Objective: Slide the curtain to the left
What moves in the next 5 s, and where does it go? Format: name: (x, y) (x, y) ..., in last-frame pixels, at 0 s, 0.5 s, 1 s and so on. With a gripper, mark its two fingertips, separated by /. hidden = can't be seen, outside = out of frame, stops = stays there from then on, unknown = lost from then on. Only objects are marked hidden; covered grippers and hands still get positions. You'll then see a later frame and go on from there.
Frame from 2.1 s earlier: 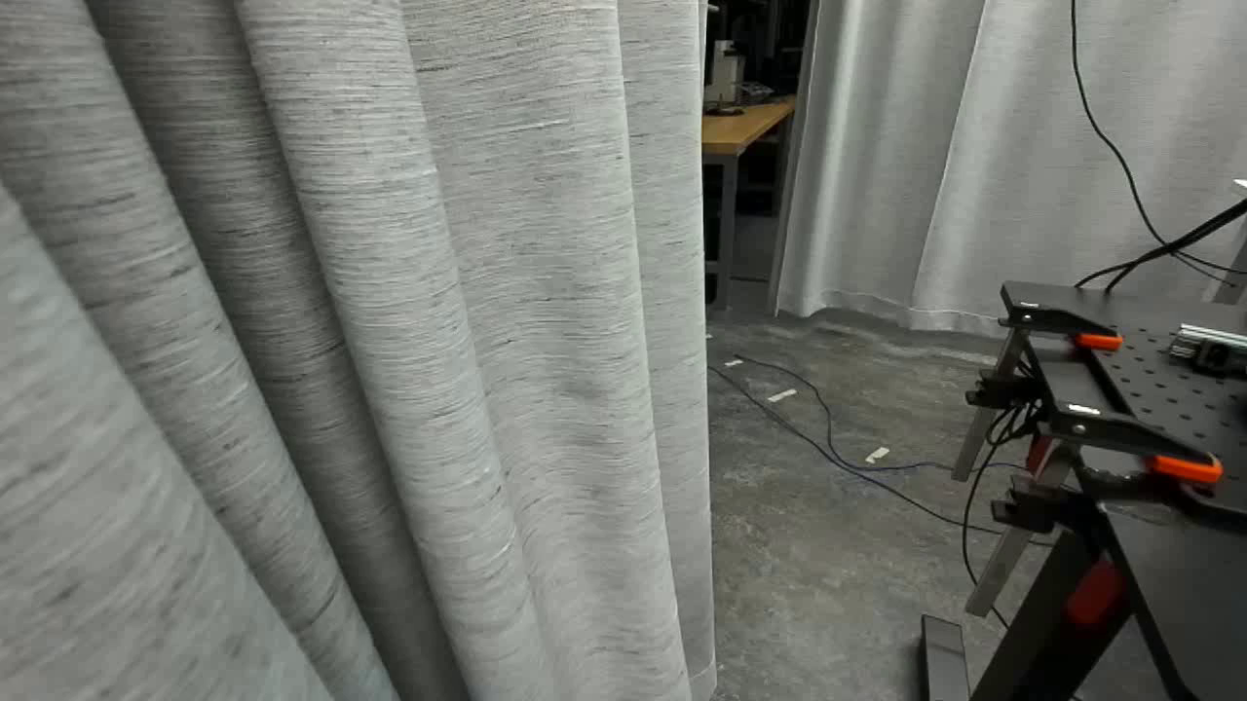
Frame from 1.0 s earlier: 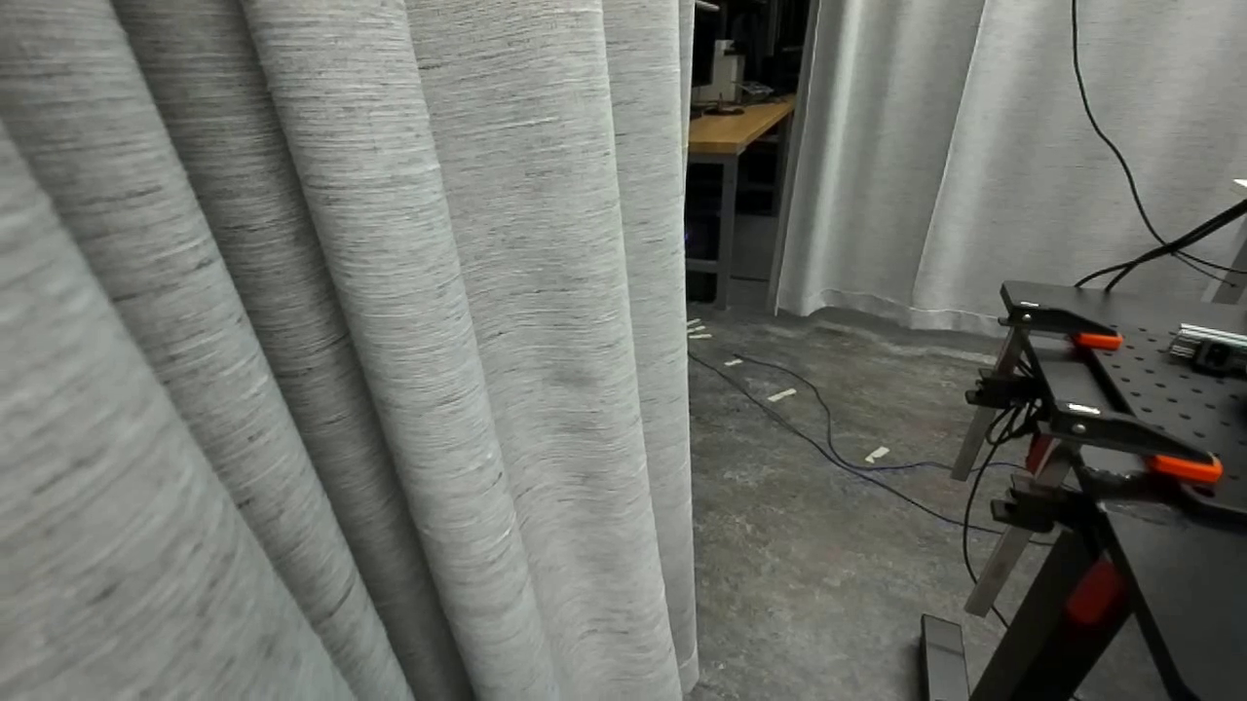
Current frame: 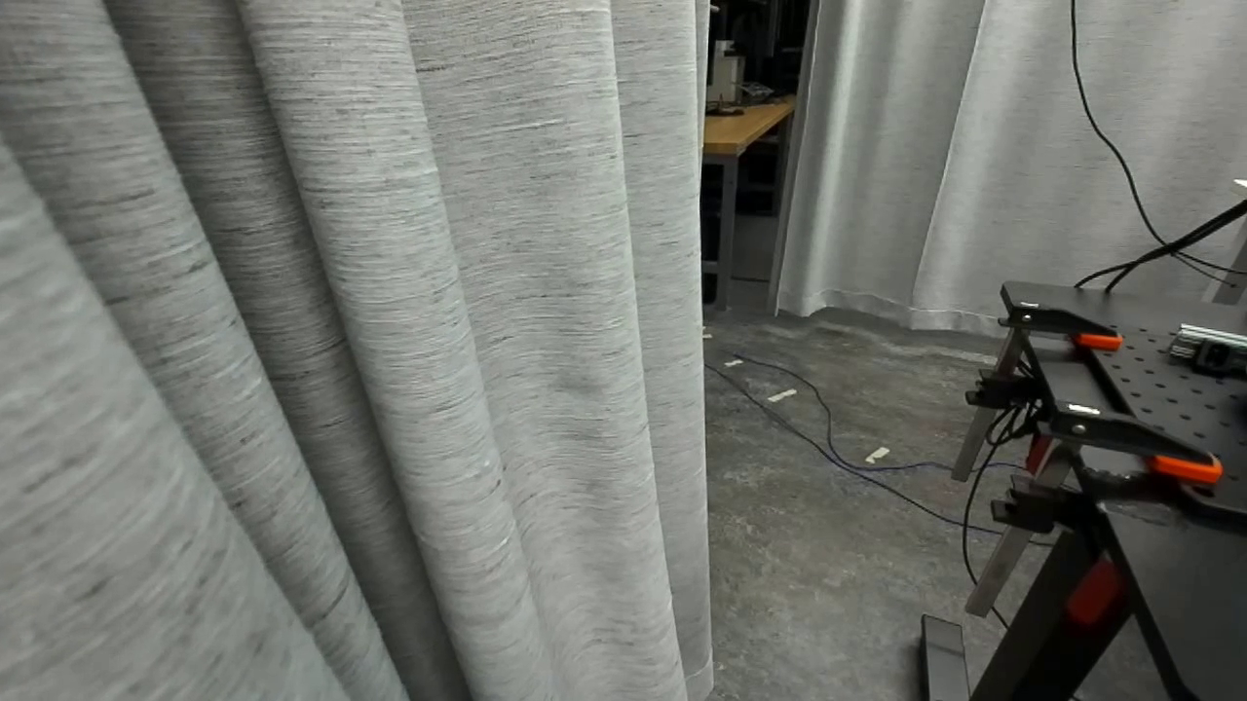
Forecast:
black robot gripper: outside outside outside outside outside (988, 43)/(1029, 8) (895, 54)/(918, 37) (811, 70)/(808, 38) (783, 70)/(781, 36) (781, 83)/(780, 47) (780, 96)/(778, 58)

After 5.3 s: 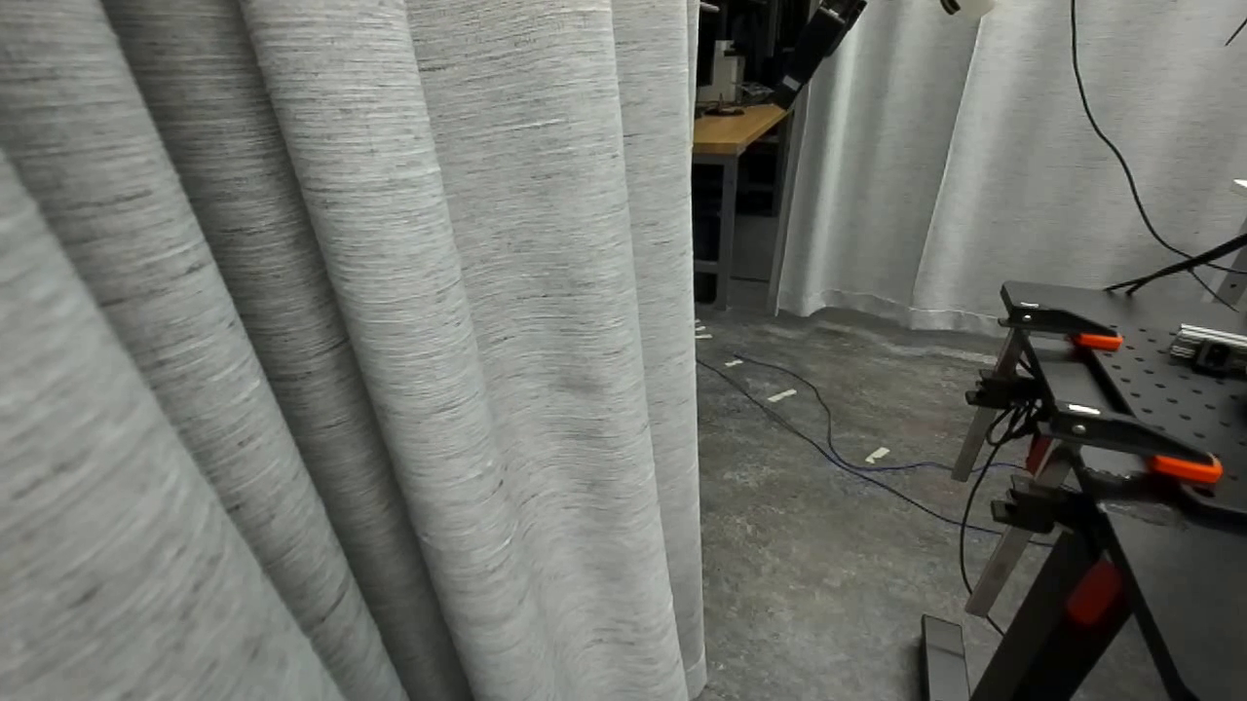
black robot gripper: (779, 103)/(777, 64) (745, 86)/(747, 52) (706, 75)/(714, 44) (664, 79)/(680, 48) (655, 84)/(671, 53) (645, 89)/(662, 57) (642, 83)/(658, 49) (640, 75)/(654, 38) (639, 66)/(651, 27) outside outside

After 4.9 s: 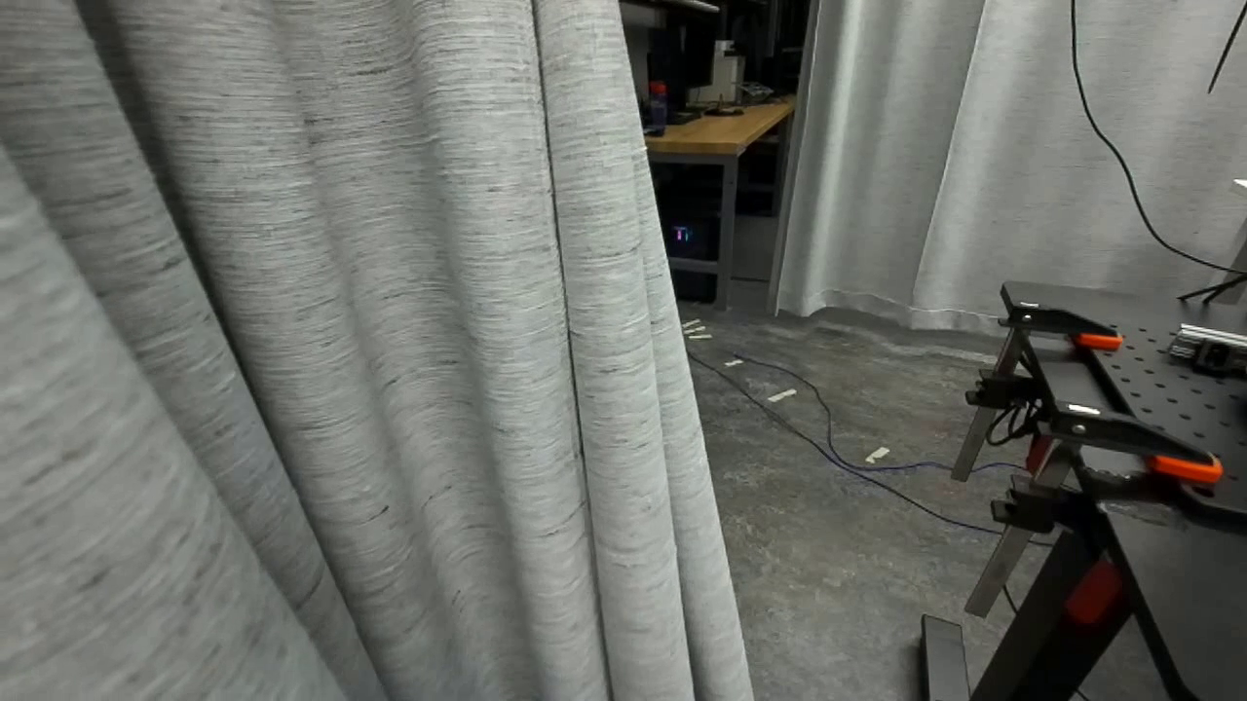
grey fabric curtain: (345, 362) (416, 355) (469, 351) (467, 349) (400, 352) (398, 353) (412, 350) (521, 350) (623, 350) stops

